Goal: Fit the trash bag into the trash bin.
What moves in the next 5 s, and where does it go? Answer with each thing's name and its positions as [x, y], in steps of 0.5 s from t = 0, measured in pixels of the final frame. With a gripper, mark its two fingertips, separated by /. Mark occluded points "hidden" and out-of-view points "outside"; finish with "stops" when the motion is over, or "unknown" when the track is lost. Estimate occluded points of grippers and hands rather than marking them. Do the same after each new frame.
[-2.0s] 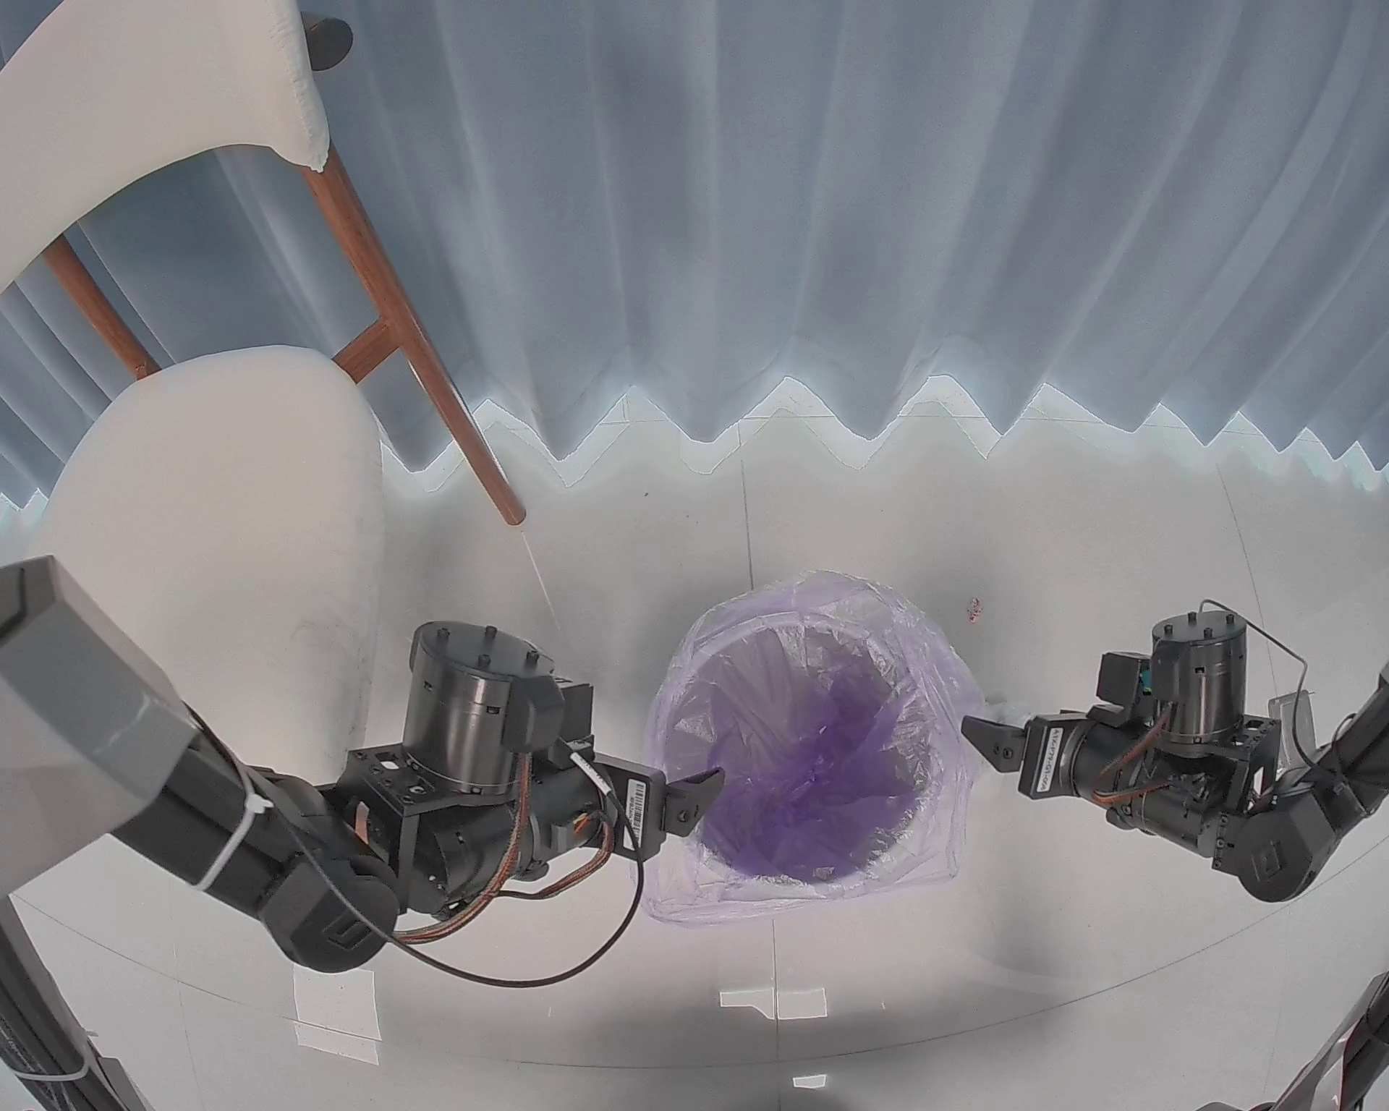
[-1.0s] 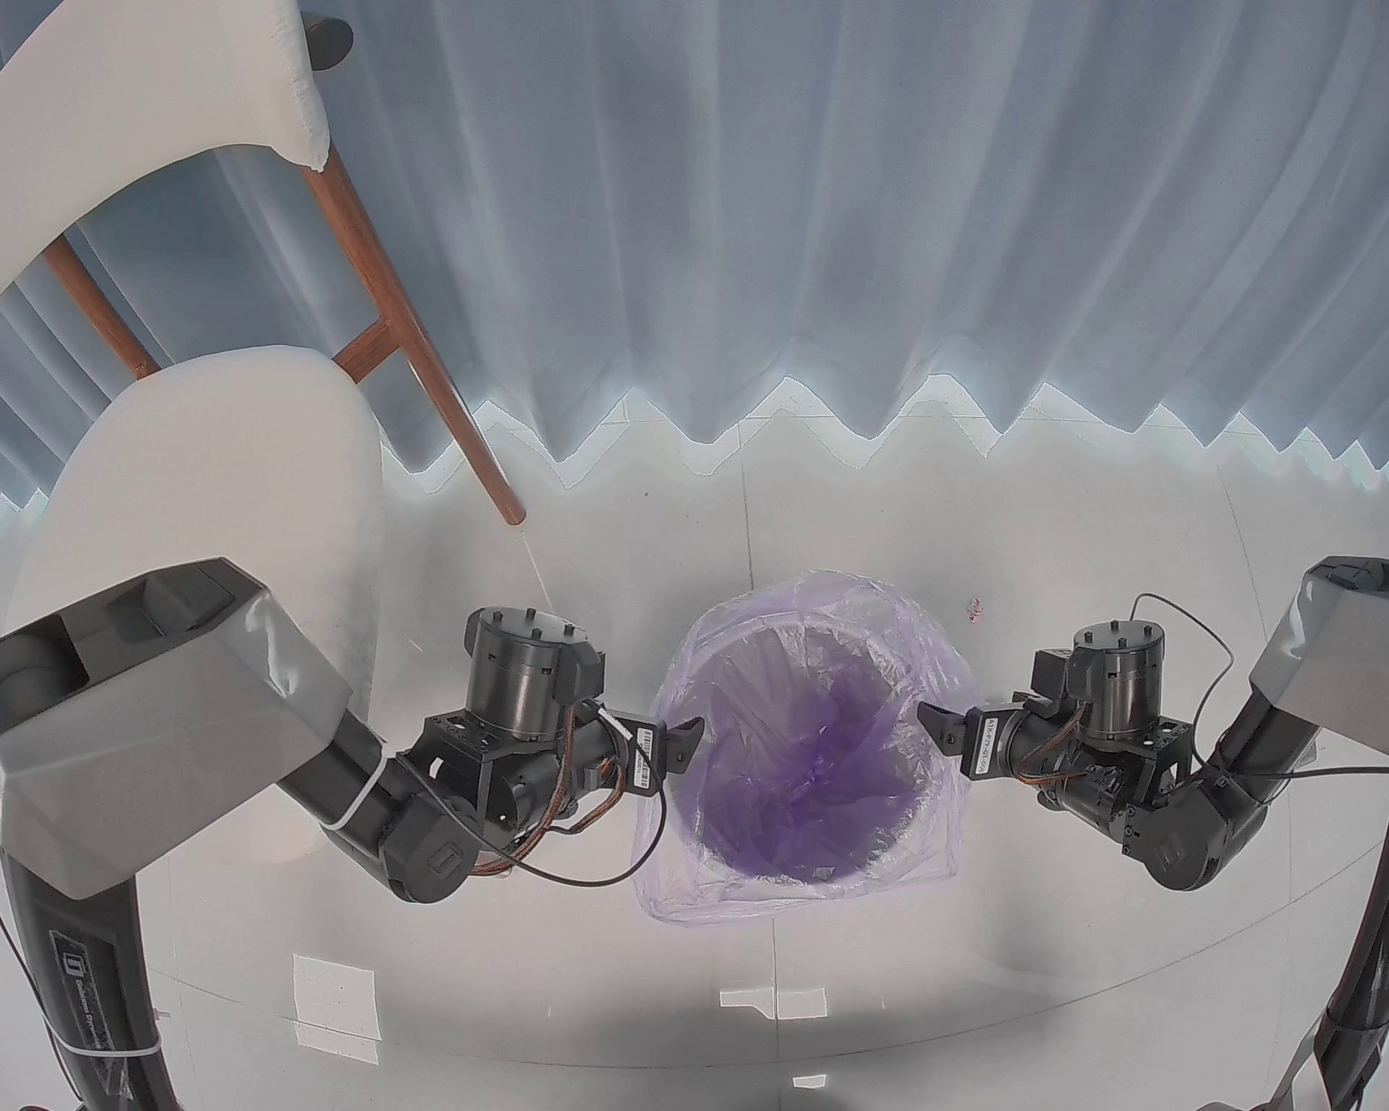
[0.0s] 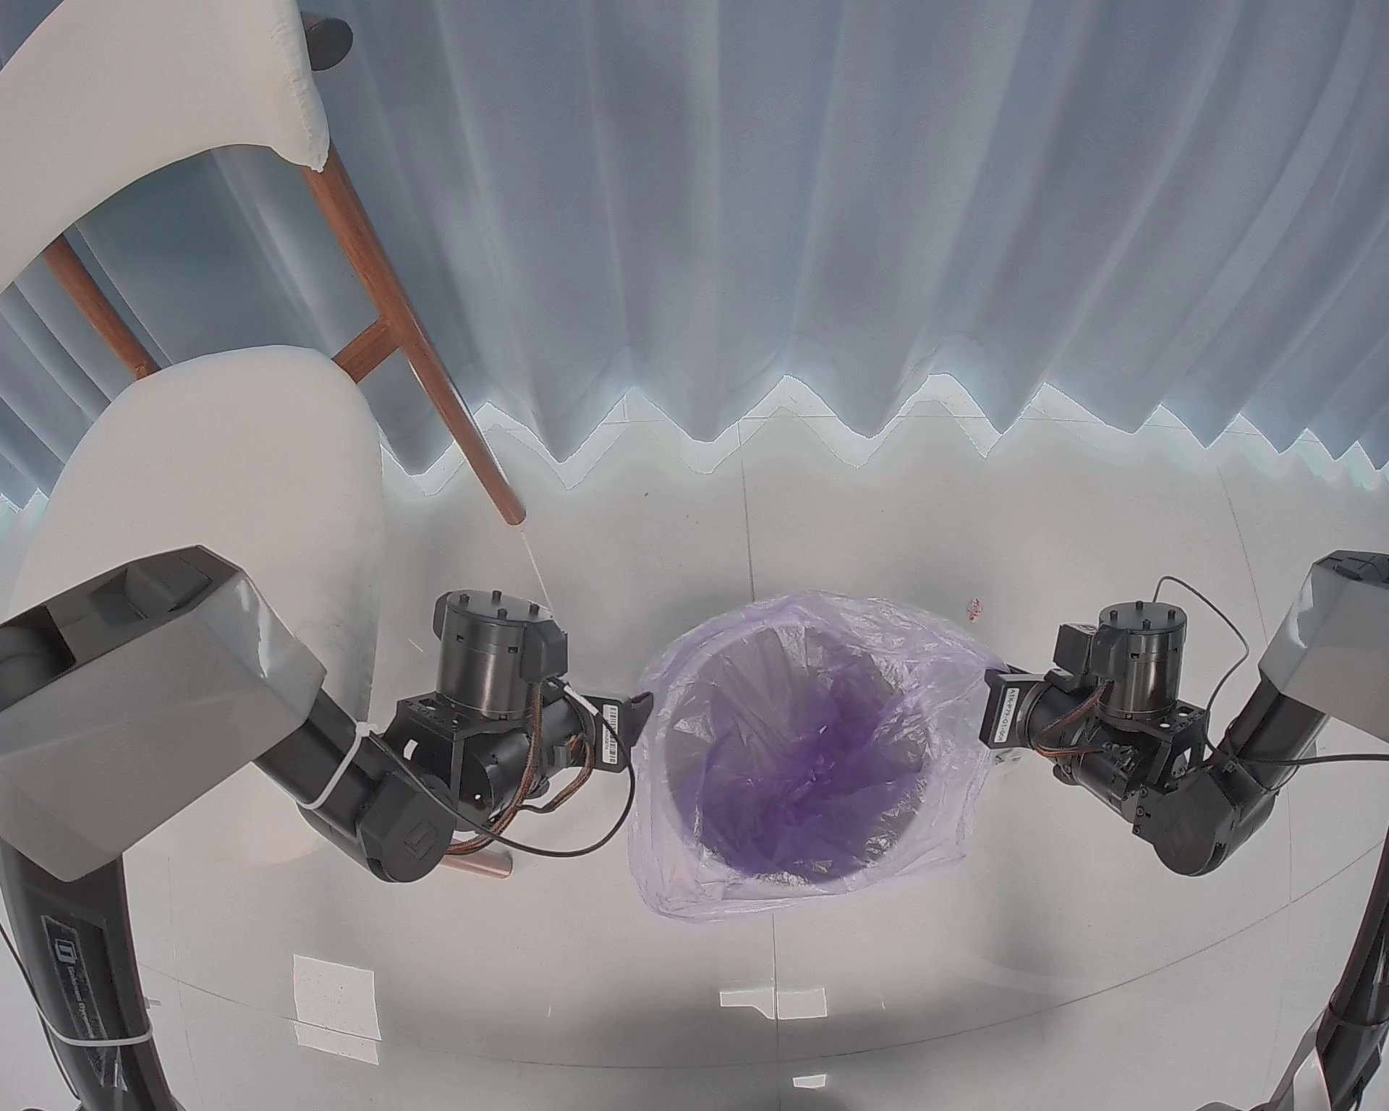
purple trash bag: [807, 751] [805, 750] [802, 748] [801, 752] [803, 758] [805, 759] [805, 759] [805, 759] [808, 790] [811, 821] [814, 847]
round trash bin: [799, 757] [799, 760] [799, 764] [799, 766] [799, 766] [799, 766] [799, 766] [799, 766] [802, 798] [805, 830] [807, 855]
robot's left gripper: [563, 690]/[646, 701] [598, 682]/[604, 683] [614, 639]/[618, 639] [612, 609]/[617, 608] [619, 653]/[625, 653] [616, 670]/[622, 671] [668, 668]/[674, 671] [718, 698]/[728, 702] [691, 720]/[823, 787] [725, 713]/[872, 752] [766, 648]/[896, 547]
robot's right gripper: [988, 679]/[993, 679] [994, 663]/[999, 663] [972, 599]/[977, 599] [967, 608]/[971, 609] [959, 644]/[965, 645] [959, 654]/[1029, 679] [1041, 683]/[1106, 708] [1056, 681]/[1121, 706] [1061, 702]/[1126, 724] stops

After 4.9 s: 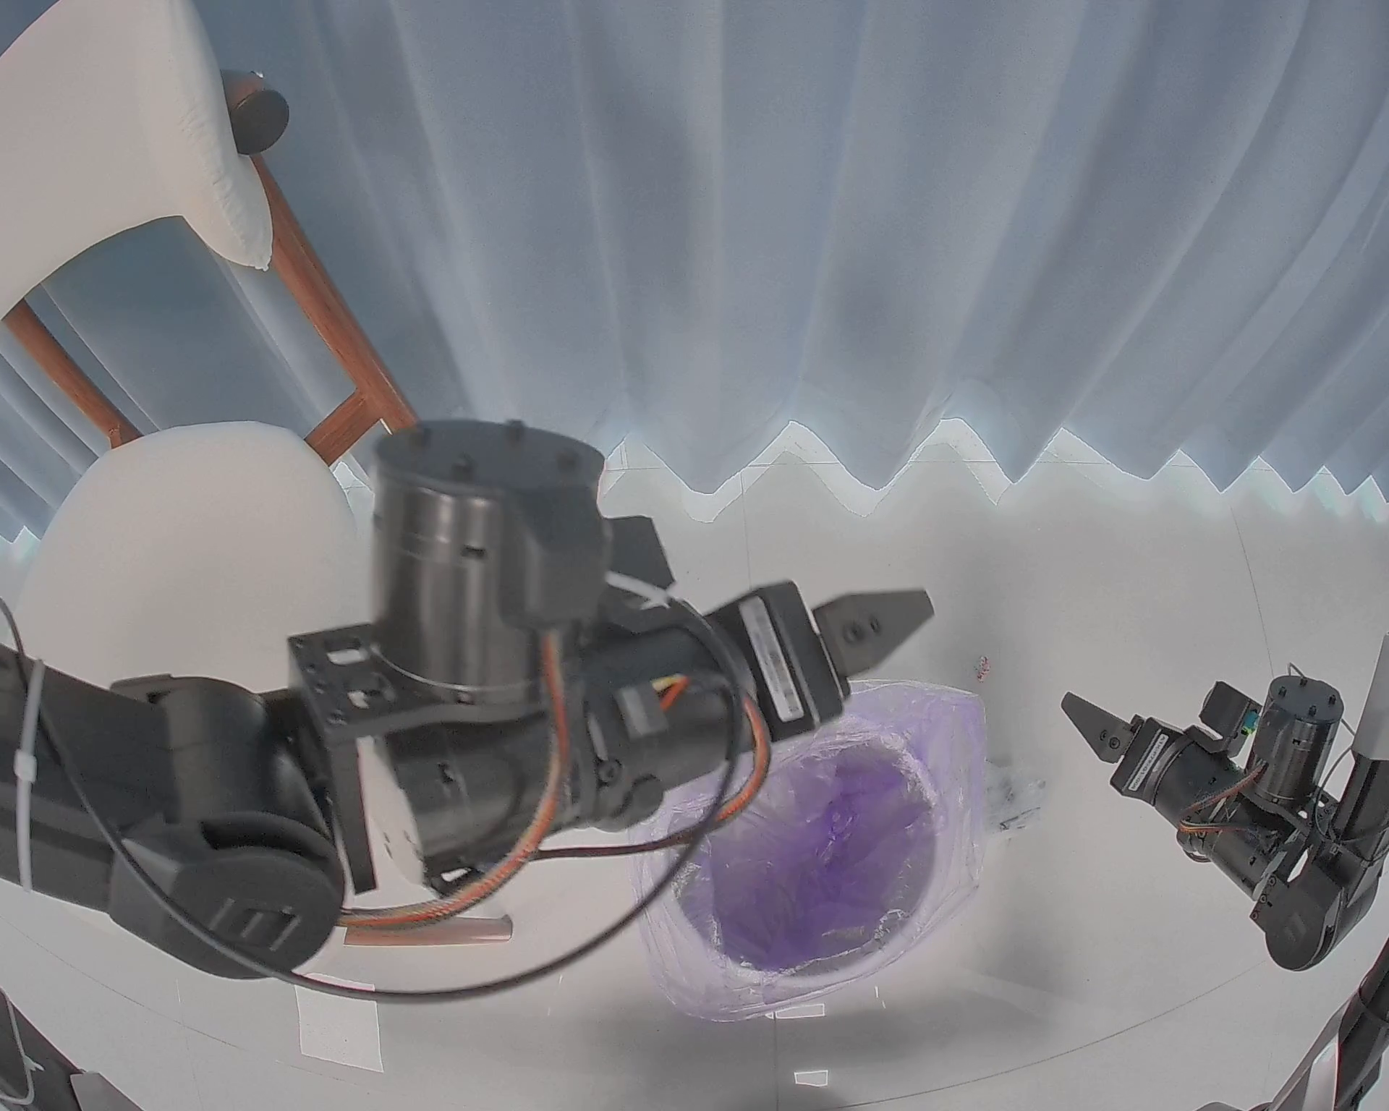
robot's left gripper: [774, 673]/[923, 609] [747, 658]/[880, 593] [741, 704]/[867, 784] [777, 723]/[857, 833] [723, 692]/[799, 790] [743, 706]/[773, 741] [703, 648]/[707, 652] [704, 657]/[708, 660] [705, 680]/[710, 680] [704, 719]/[708, 716] [685, 728]/[689, 724]
robot's right gripper: [1066, 711]/[1131, 733] [1073, 731]/[1138, 753] [1083, 748]/[1149, 769] [1093, 733]/[1158, 754] stops

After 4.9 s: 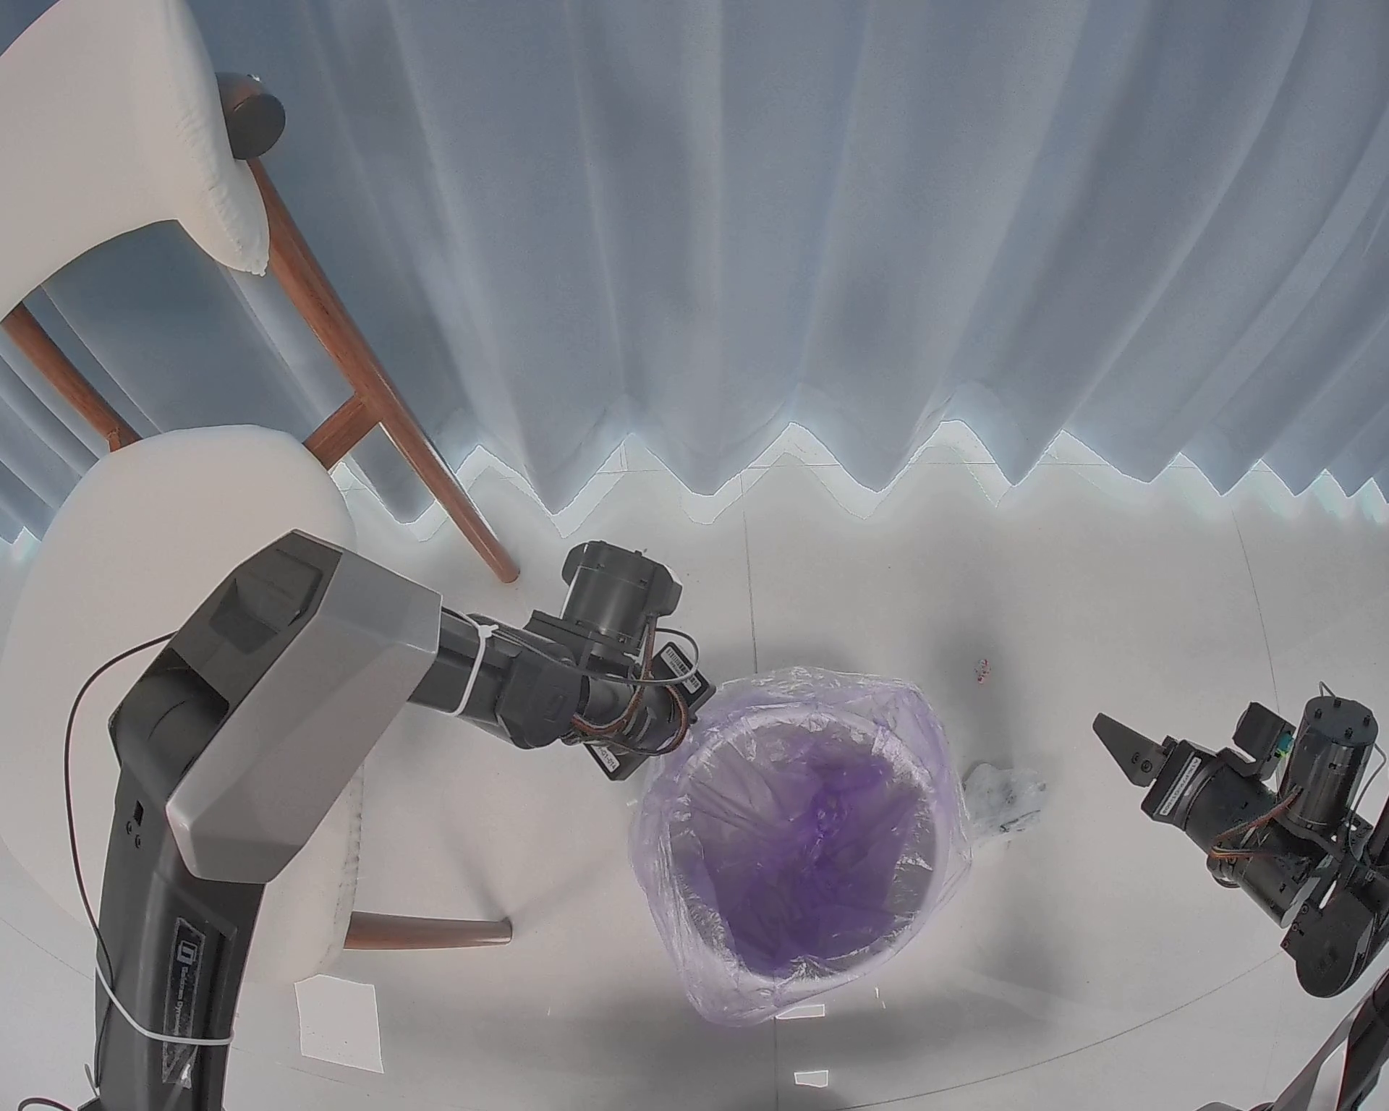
purple trash bag: [799, 842] [797, 847] [792, 837] [786, 818] [790, 825] [786, 774] [784, 711] [784, 697] [778, 698] [775, 697] [764, 702]
round trash bin: [805, 846] [802, 845] [802, 846] [803, 848] [803, 848] [801, 795] [797, 731] [796, 715] [791, 716] [790, 709] [777, 710]
robot's left gripper: [687, 724]/[691, 720] [679, 744]/[683, 741] [643, 765]/[685, 721] [592, 715]/[644, 616] [614, 811]/[693, 710] [597, 838]/[676, 742] [564, 811]/[656, 743] [584, 757]/[680, 722] [568, 762]/[659, 727] [571, 754]/[661, 718] [573, 763]/[667, 731]

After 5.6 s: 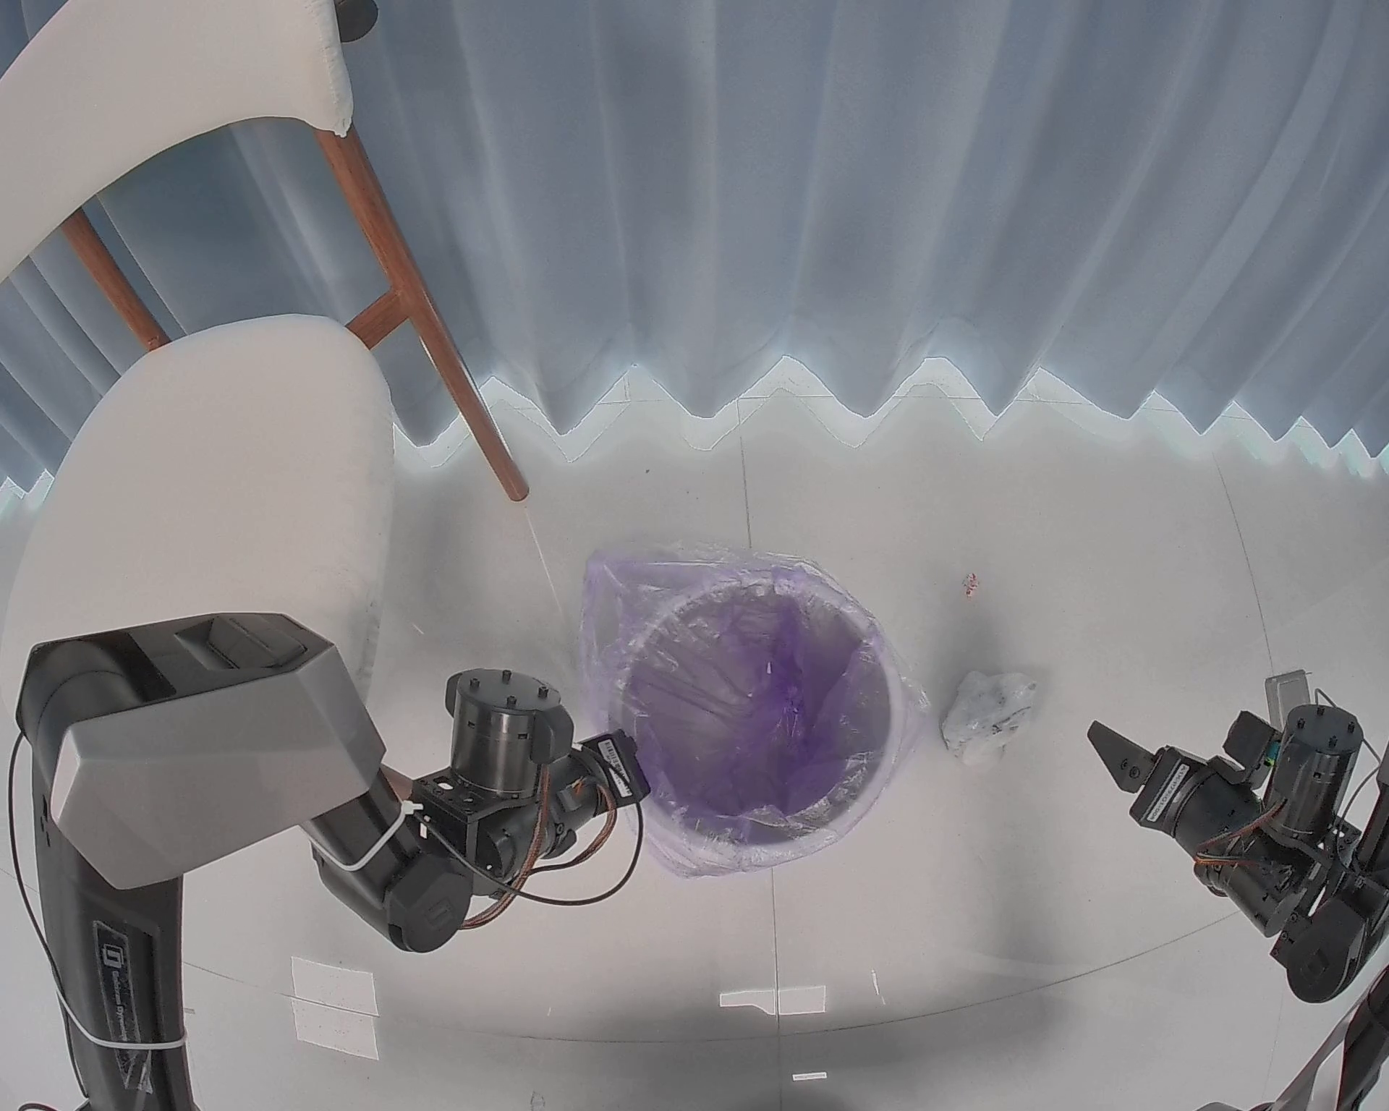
purple trash bag: [747, 710] [753, 705] [763, 716] [753, 735] [727, 733] stops
round trash bin: [757, 714] [767, 714] [779, 729] [773, 744] [751, 733] stops
robot's left gripper: [619, 752]/[630, 748] [620, 738]/[631, 734] [643, 731]/[655, 727] [618, 800]/[716, 781] [569, 816]/[675, 801] [523, 864]/[624, 849] [514, 848]/[609, 829] [498, 806]/[587, 778] [506, 798]/[593, 769] [530, 853]/[627, 845] [503, 888]/[600, 897]
robot's right gripper: [1093, 740]/[1162, 764] [1093, 739]/[1163, 764] [1094, 739]/[1163, 764] [1084, 744]/[1155, 766] [1033, 780]/[1109, 792] [1029, 787]/[1106, 799] stops

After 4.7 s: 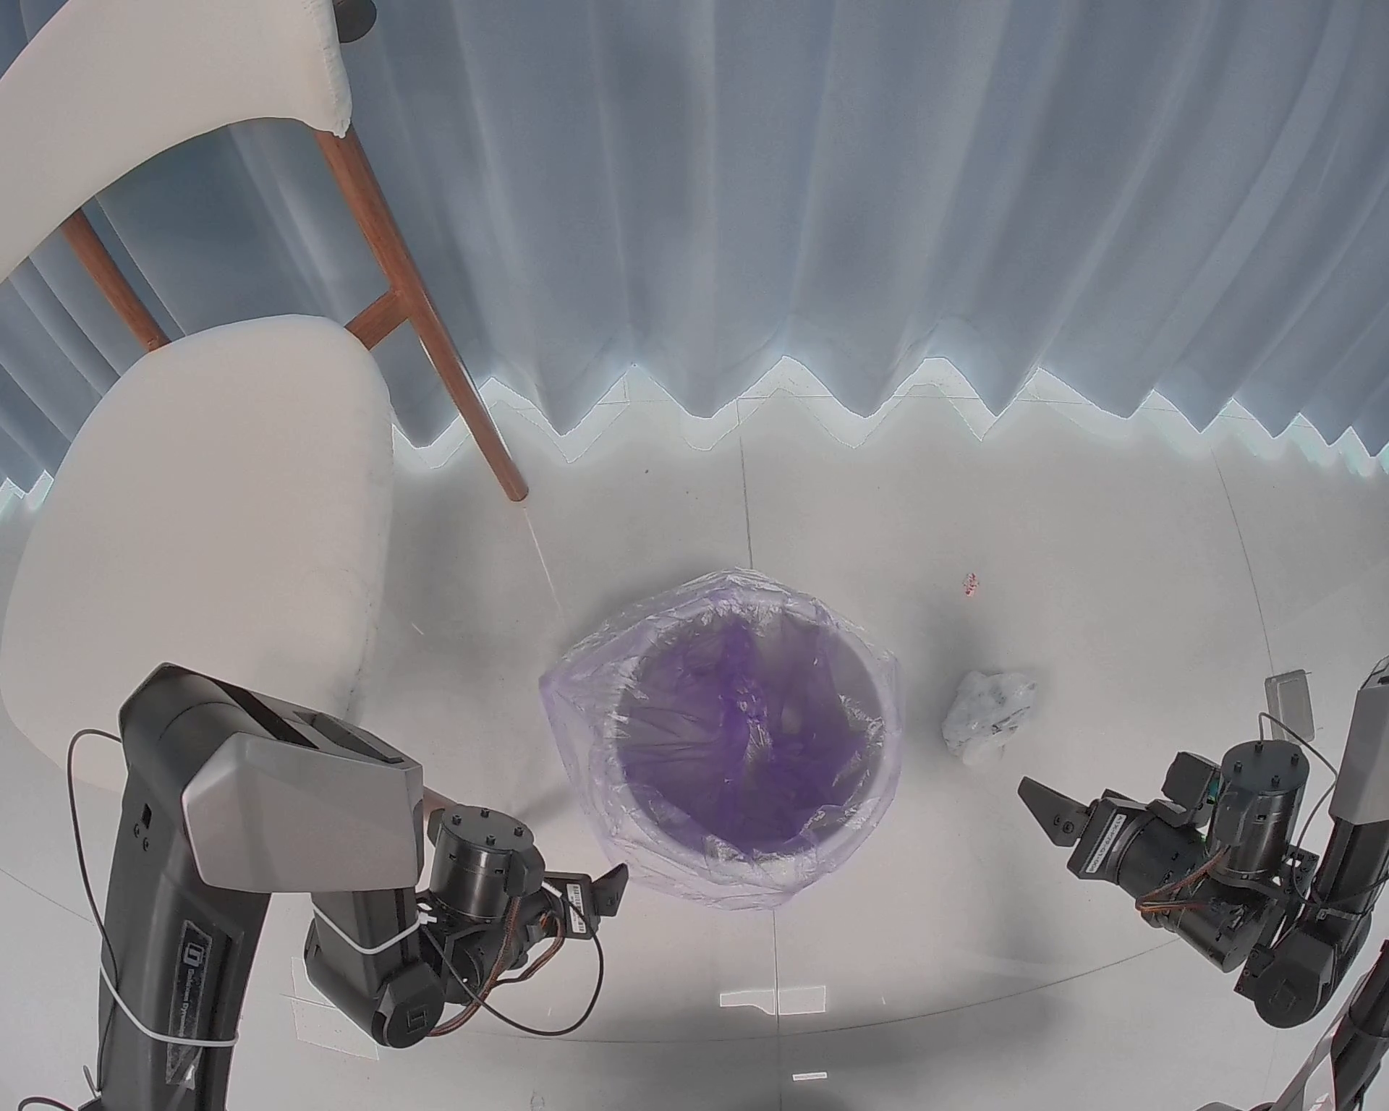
robot's left gripper: [520, 867]/[619, 873] [490, 882]/[587, 890] [507, 884]/[610, 897] [483, 842]/[599, 858] [476, 605]/[602, 587] [520, 595]/[632, 504] [488, 543]/[638, 596] [389, 458]/[541, 523] [341, 467]/[495, 544] stops
robot's right gripper: [1024, 795]/[1102, 808] [1026, 794]/[1105, 808] [1032, 790]/[1110, 807] [1034, 783]/[1110, 803] [1000, 753]/[1074, 776] [1007, 759]/[1083, 778] [971, 733]/[1039, 759] [938, 684]/[998, 714] [912, 659]/[971, 690] [898, 662]/[959, 691] [885, 685]/[948, 710]

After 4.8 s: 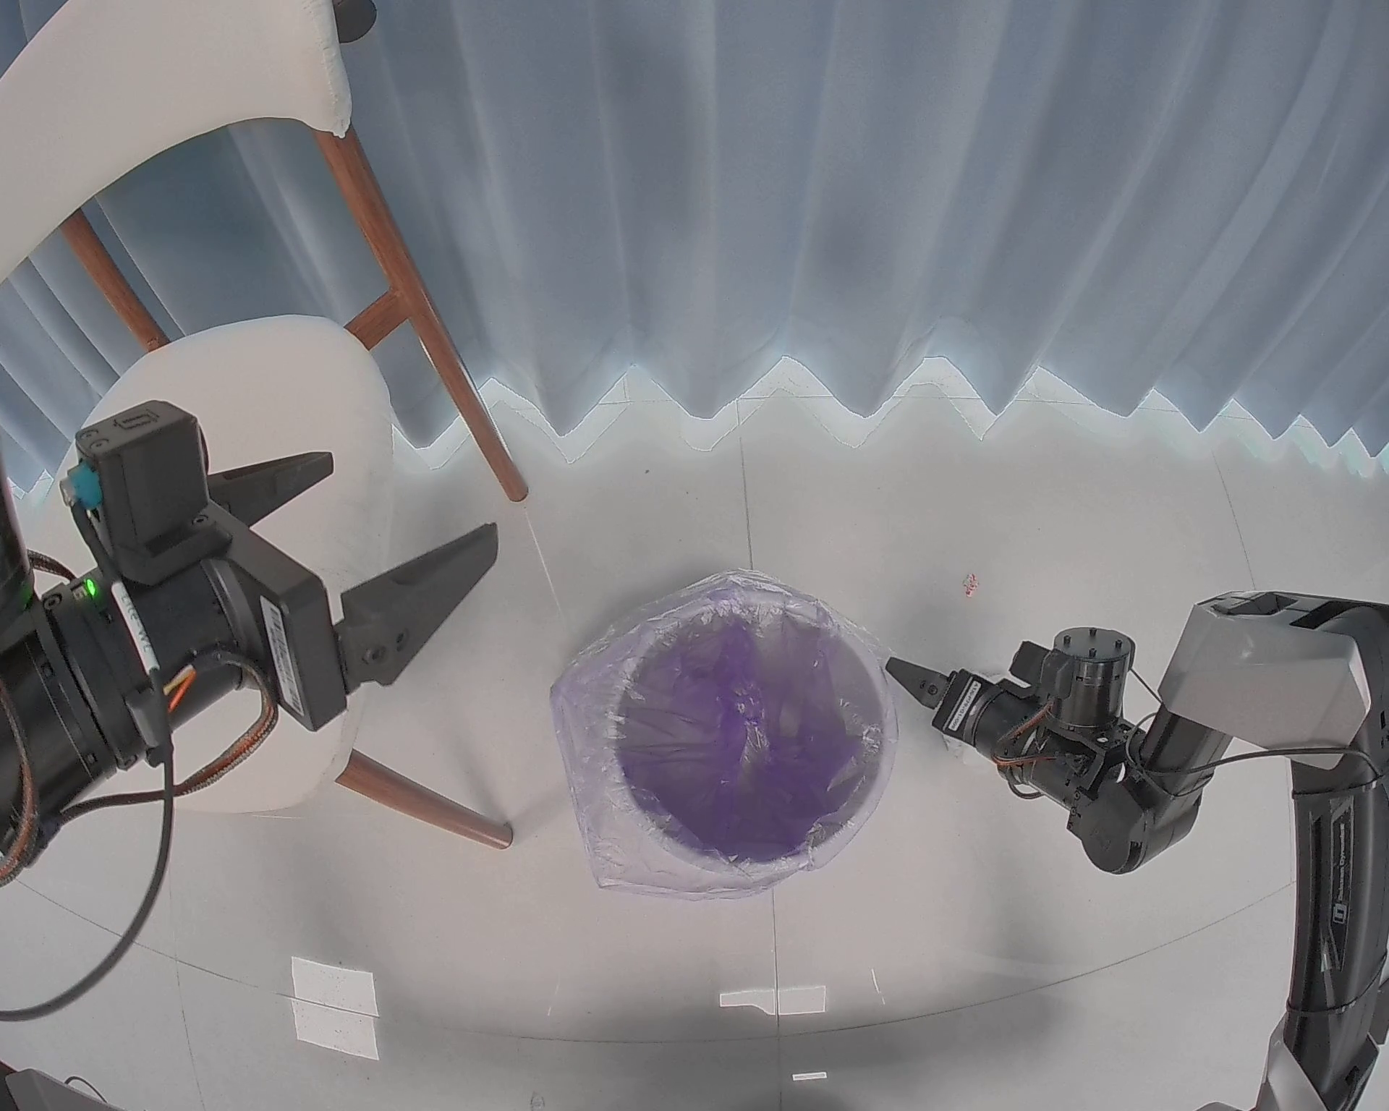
robot's left gripper: [333, 465]/[489, 539] [325, 466]/[481, 537] [303, 464]/[458, 531] [288, 500]/[442, 576] [280, 500]/[433, 577] [226, 523]/[361, 596] [128, 619]/[238, 693] [217, 652]/[331, 742] [506, 731]/[647, 755] [599, 883]/[724, 847] [681, 901]/[793, 843]
robot's right gripper: [890, 672]/[952, 699] [879, 715]/[943, 736] [862, 741]/[931, 749] [870, 714]/[943, 723] [893, 727]/[967, 746] [998, 732]/[1071, 756] [1061, 751]/[1132, 763] [1051, 747]/[1123, 749] [1055, 754]/[1124, 759] [1065, 770]/[1130, 780] [1064, 769]/[1129, 778]

